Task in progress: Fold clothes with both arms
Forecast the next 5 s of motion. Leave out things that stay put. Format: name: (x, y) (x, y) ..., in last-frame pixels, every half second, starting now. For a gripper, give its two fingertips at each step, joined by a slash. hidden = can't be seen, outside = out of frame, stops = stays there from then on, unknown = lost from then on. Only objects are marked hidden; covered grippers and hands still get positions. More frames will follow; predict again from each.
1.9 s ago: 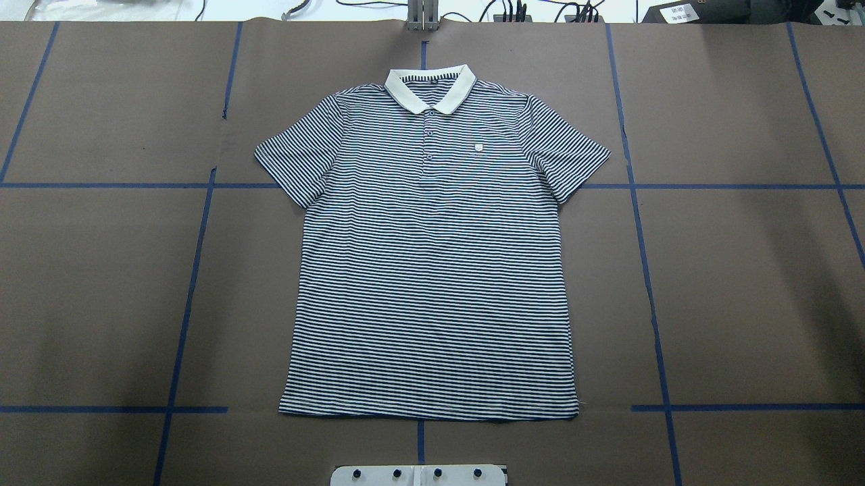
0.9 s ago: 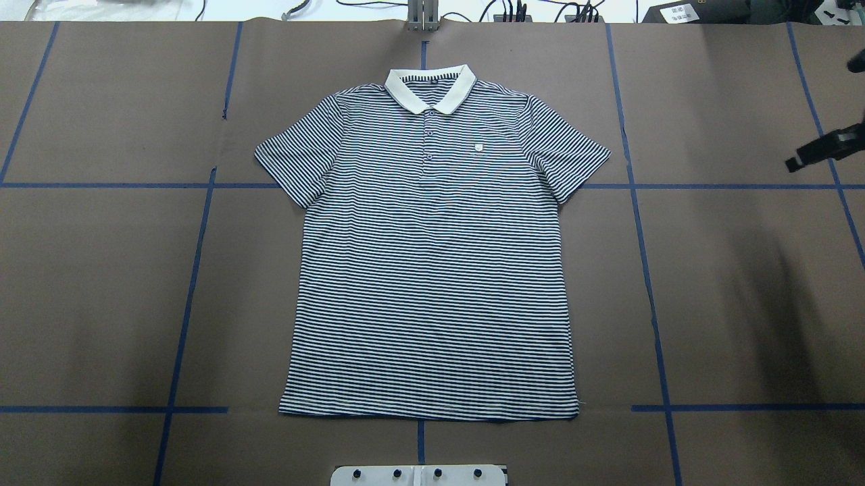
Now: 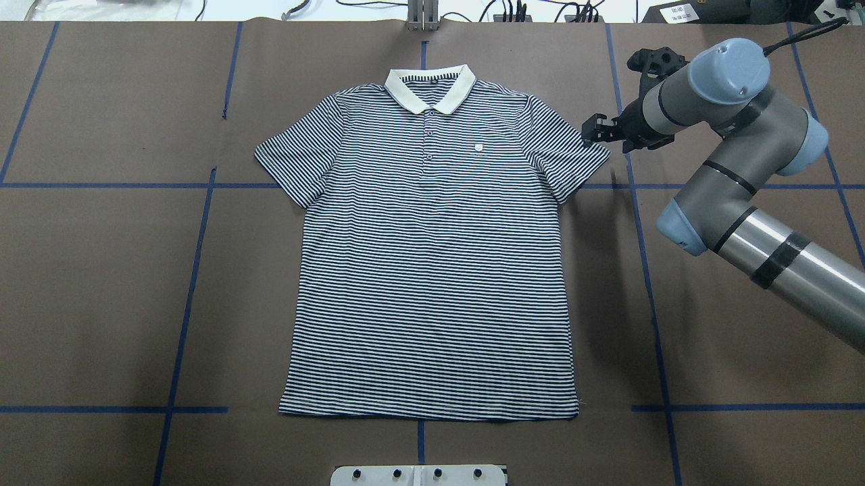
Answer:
robot's left gripper: outside outside outside outside outside outside outside outside outside outside/(45, 119) (169, 129)/(217, 124)
robot's right gripper: (584, 142)/(621, 148) (583, 147)/(616, 152) (591, 147)/(617, 151) (593, 152)/(613, 154) (596, 150)/(596, 150) (519, 142)/(519, 142) (486, 140)/(486, 140) (481, 136)/(484, 137) (469, 122)/(498, 130) (525, 110)/(569, 123) (557, 115)/(601, 127)

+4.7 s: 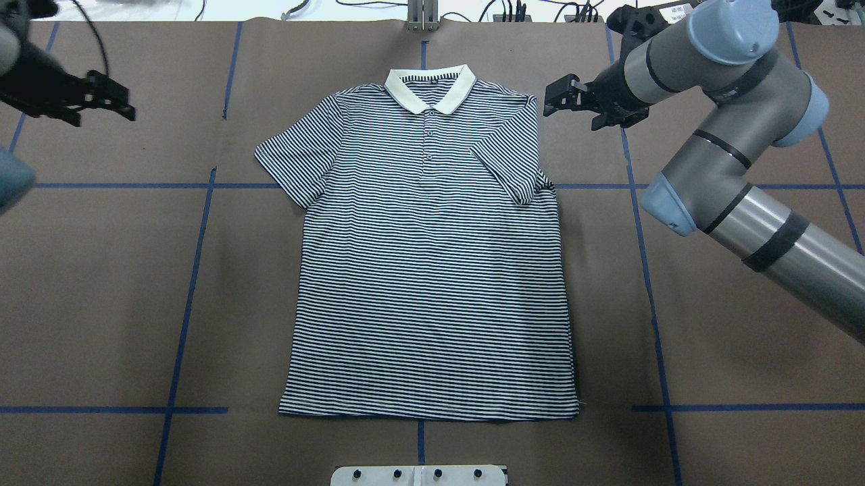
robot's left gripper: (82, 123)/(133, 118) (186, 130)/(233, 125) (217, 138)/(257, 135) (234, 145)/(268, 145) (243, 151)/(270, 151) (263, 151)/(264, 151) (293, 131)/(293, 131) (341, 144)/(341, 144) (362, 137)/(362, 137) (356, 140)/(368, 135) (328, 153)/(358, 141)
robot's right gripper: (544, 112)/(588, 125) (560, 115)/(604, 128) (563, 115)/(606, 128) (564, 116)/(607, 129) (565, 117)/(608, 130) (564, 117)/(608, 130) (561, 116)/(605, 129) (561, 116)/(604, 129) (560, 117)/(604, 129) (556, 115)/(600, 128) (528, 140)/(572, 152)

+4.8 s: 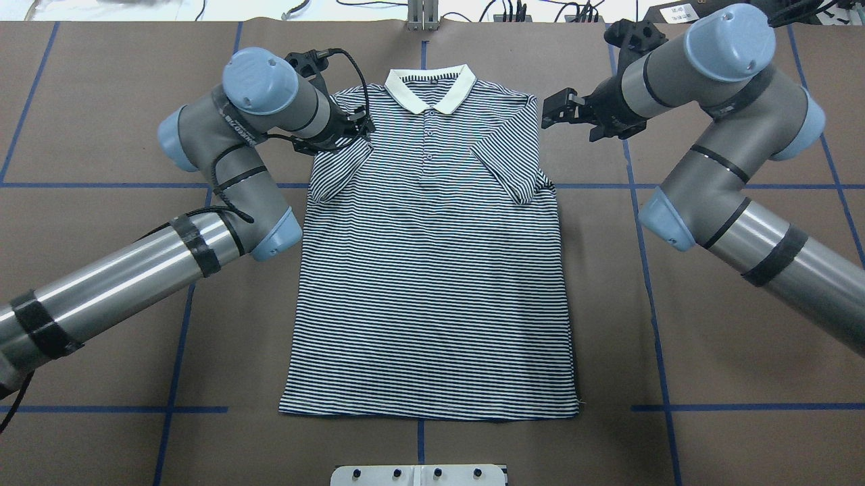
robot's left gripper: (337, 149)/(367, 137) (314, 160)/(344, 149) (303, 165)/(332, 155) (304, 166)/(334, 156) (302, 163)/(333, 153) (297, 163)/(329, 153) (290, 167)/(322, 156) (289, 167)/(321, 157) (285, 202)/(318, 190) (271, 338)/(306, 320) (275, 418)/(311, 400)
robot's right gripper: (543, 125)/(587, 137) (512, 206)/(555, 219) (539, 298)/(581, 315) (550, 355)/(591, 375) (551, 390)/(589, 409) (554, 401)/(587, 417) (560, 404)/(586, 416) (567, 410)/(567, 410) (565, 402)/(565, 402) stops

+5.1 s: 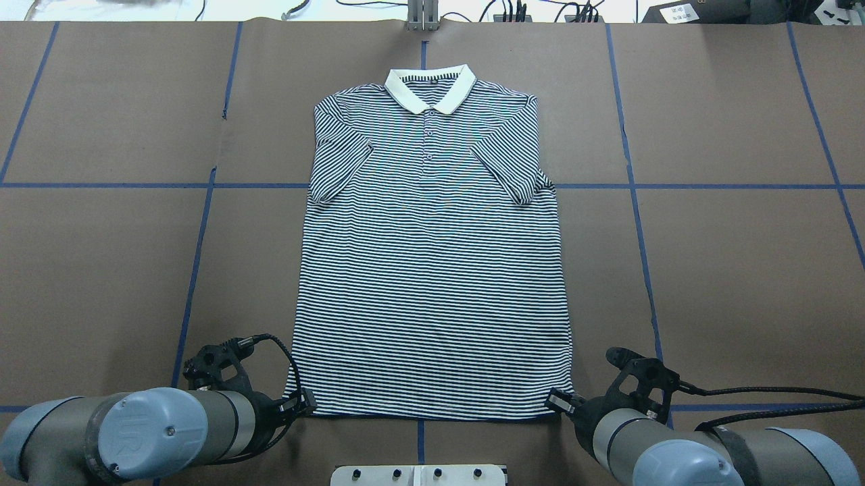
striped polo shirt: (430, 254) (430, 254) (430, 254) (430, 254) (430, 254) (431, 254) (432, 284) (431, 253) (429, 214) (426, 197) (424, 192)
robot's left gripper: (274, 423)/(310, 405) (268, 424)/(302, 408) (267, 420)/(299, 405) (273, 414)/(298, 402) (289, 404)/(290, 404) (288, 402)/(288, 402) (274, 432)/(274, 432) (289, 338)/(290, 338) (295, 189)/(295, 189) (280, 128)/(280, 128) (281, 115)/(281, 115)
robot's right gripper: (567, 400)/(567, 400) (567, 399)/(567, 400) (567, 399)/(567, 399) (567, 398)/(568, 398) (567, 397)/(568, 397) (570, 396)/(571, 396) (600, 429)/(601, 429) (572, 354)/(573, 354) (547, 219)/(548, 220) (555, 152)/(556, 152) (544, 139)/(544, 139)

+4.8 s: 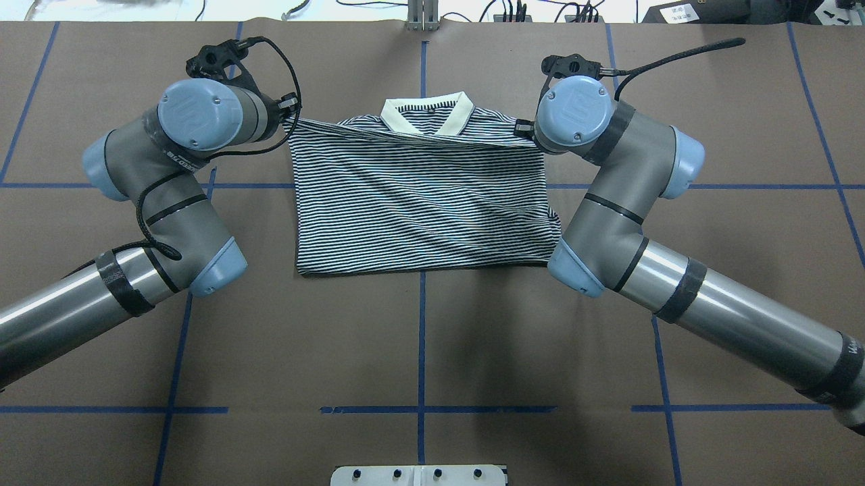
robot's left gripper: (279, 118)/(279, 117) (285, 113)/(285, 113) (284, 117)/(286, 116) (282, 121)/(292, 116) (276, 124)/(290, 117) (270, 127)/(286, 119) (262, 133)/(278, 124) (263, 133)/(280, 124) (264, 133)/(281, 124) (265, 137)/(283, 128) (267, 141)/(284, 132)
robot's right gripper: (547, 140)/(547, 141) (543, 139)/(544, 139) (544, 139)/(544, 140) (543, 140)/(544, 140) (532, 134)/(537, 135) (522, 129)/(536, 132) (525, 210)/(546, 217) (538, 245)/(559, 252) (538, 251)/(558, 257) (537, 247)/(557, 254) (539, 240)/(559, 246)

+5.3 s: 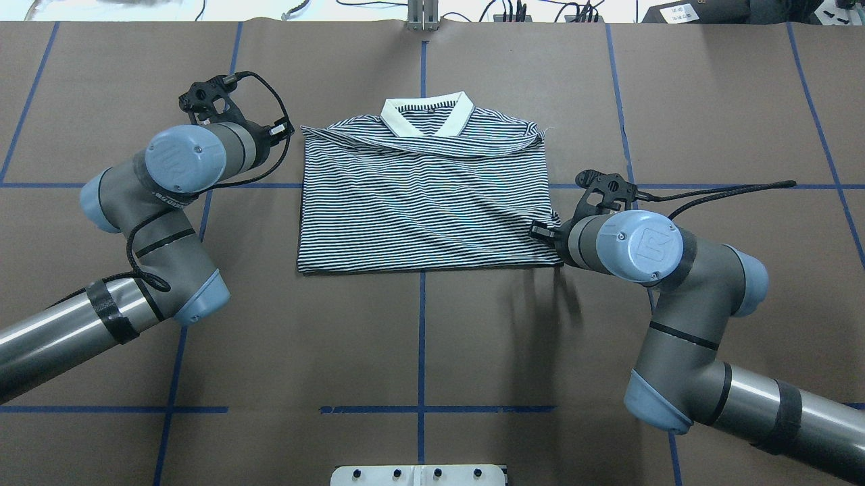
striped polo shirt: (424, 192) (424, 192) (430, 201) (455, 241) (479, 282) (499, 321) (509, 358) stops
robot's left gripper: (267, 142)/(285, 133) (267, 143)/(285, 133) (267, 142)/(286, 133) (269, 142)/(287, 132) (272, 143)/(290, 132) (292, 151)/(311, 141) (314, 220)/(333, 208) (340, 296)/(360, 289) (344, 302)/(363, 298) (349, 318)/(368, 314) (351, 329)/(370, 326)
robot's right gripper: (541, 237)/(561, 244) (545, 237)/(563, 243) (554, 241)/(554, 241) (568, 259)/(568, 259) (588, 335)/(588, 335) outside (583, 465)/(616, 478) (553, 318)/(606, 340) (549, 285)/(600, 307) (546, 280)/(597, 302) (543, 278)/(593, 300)

